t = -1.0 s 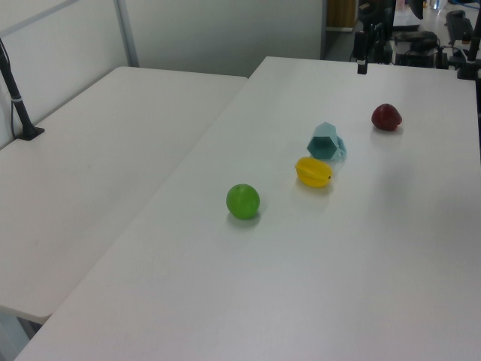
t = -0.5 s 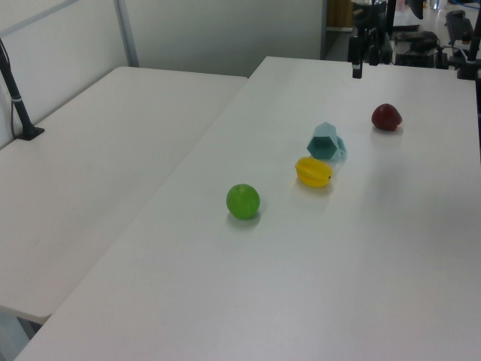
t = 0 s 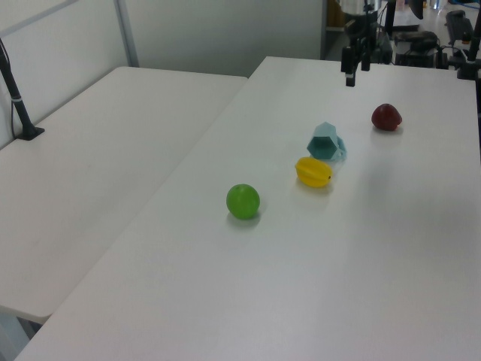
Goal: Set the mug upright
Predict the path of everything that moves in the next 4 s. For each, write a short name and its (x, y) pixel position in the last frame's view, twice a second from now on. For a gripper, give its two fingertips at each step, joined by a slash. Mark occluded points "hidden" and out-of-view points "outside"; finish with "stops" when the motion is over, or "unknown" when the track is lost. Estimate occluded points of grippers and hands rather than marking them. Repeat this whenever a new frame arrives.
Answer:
light blue hexagonal mug: (325, 142) (325, 142) (325, 142) (325, 142) (323, 138) (321, 133) (322, 131) (322, 137) (324, 138)
gripper: (366, 71)/(351, 85) (343, 90)/(337, 115) (327, 115)/(324, 141) (323, 128)/(320, 147) (321, 131)/(321, 131) (321, 122)/(321, 122) (322, 120)/(322, 120) (323, 128)/(323, 128) (331, 124)/(327, 128)

